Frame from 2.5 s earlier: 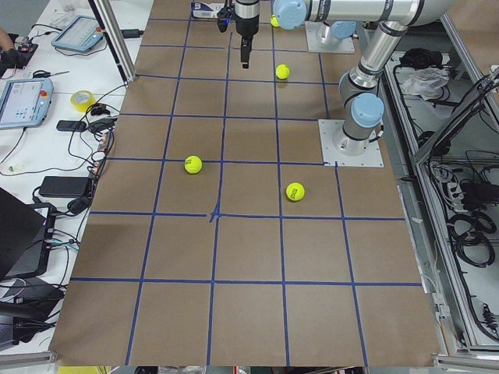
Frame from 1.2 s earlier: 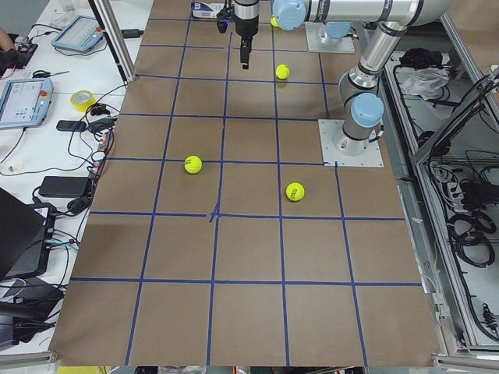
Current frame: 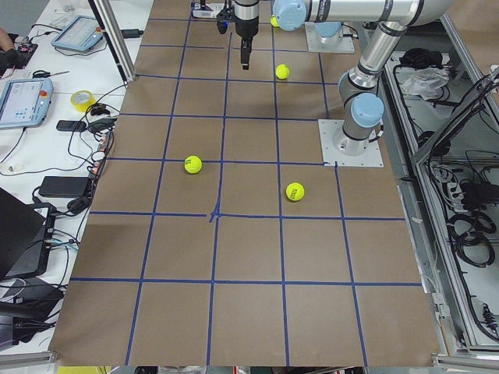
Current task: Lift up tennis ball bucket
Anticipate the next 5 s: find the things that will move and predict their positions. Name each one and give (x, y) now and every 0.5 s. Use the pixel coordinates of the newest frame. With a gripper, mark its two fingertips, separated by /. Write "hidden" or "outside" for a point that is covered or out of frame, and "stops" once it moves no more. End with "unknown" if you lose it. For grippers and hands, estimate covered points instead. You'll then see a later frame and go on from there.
white and blue tennis ball can: (210, 10) (210, 10) (210, 10) (210, 10) (209, 10) (209, 10) (209, 9) (206, 9) (201, 15) (201, 32) (203, 49)
robot's left gripper: (246, 70)/(248, 54) (246, 70)/(248, 54) (246, 71)/(248, 54) (246, 71)/(248, 55) (245, 71)/(248, 55) (245, 71)/(247, 55) (245, 71)/(247, 55) (245, 71)/(247, 55) (245, 74)/(247, 59) (242, 83)/(244, 68) (242, 87)/(244, 70)
robot's right gripper: (204, 10)/(205, 1) (206, 17)/(207, 8) (208, 19)/(208, 10) (209, 20)/(209, 11) (209, 20)/(209, 12) (209, 19)/(209, 12) (208, 17)/(208, 10) (205, 15)/(204, 7) (201, 25)/(198, 17) (202, 41)/(196, 34) (206, 54)/(197, 48)

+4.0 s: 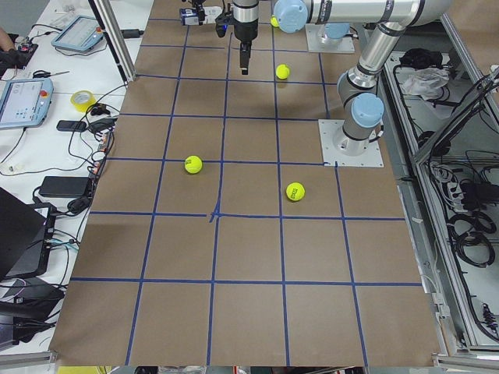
white and blue tennis ball can: (200, 16) (202, 33) (203, 50) (205, 65) (209, 74) (214, 84) (217, 91) stops
robot's left gripper: (245, 75)/(247, 59) (242, 83)/(244, 68) (242, 87)/(244, 70) (240, 90)/(243, 73) (241, 89)/(241, 73) (241, 89)/(240, 73) (241, 91)/(240, 75) (241, 92)/(240, 75) (241, 92)/(240, 75) (241, 93)/(240, 76) (230, 93)/(229, 74)
robot's right gripper: (201, 25)/(198, 18) (202, 42)/(196, 35) (206, 55)/(197, 49) (212, 77)/(200, 72) (222, 90)/(209, 86) (224, 96)/(210, 92) (225, 97)/(210, 94) (227, 97)/(209, 93) (225, 86)/(207, 81) (219, 53)/(201, 47) (221, 17)/(204, 10)

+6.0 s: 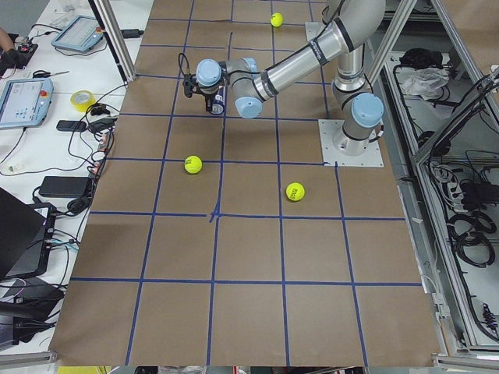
white and blue tennis ball can: (216, 93) (216, 93) (216, 93) (215, 92) (208, 91) (202, 89) (197, 88) (199, 87) (198, 88) stops
robot's left gripper: (210, 106)/(210, 86) (211, 107)/(210, 88) (214, 108)/(213, 88) (216, 103)/(215, 90) (207, 93)/(207, 89) (196, 82)/(196, 81) (193, 75)/(193, 75) (197, 71)/(197, 71) (198, 70)/(198, 70) (198, 70)/(199, 68) (199, 70)/(200, 59)

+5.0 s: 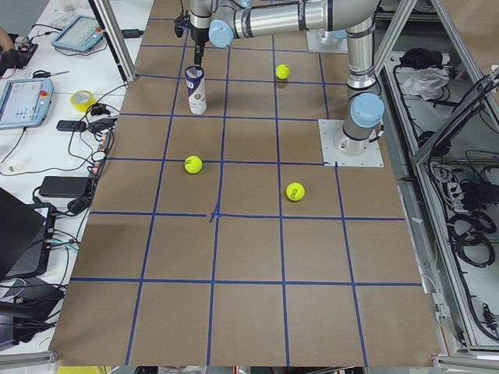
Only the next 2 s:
robot's left gripper: (199, 70)/(200, 59) (198, 66)/(200, 52) (200, 60)/(203, 45) (209, 70)/(211, 54) (220, 73)/(222, 57)

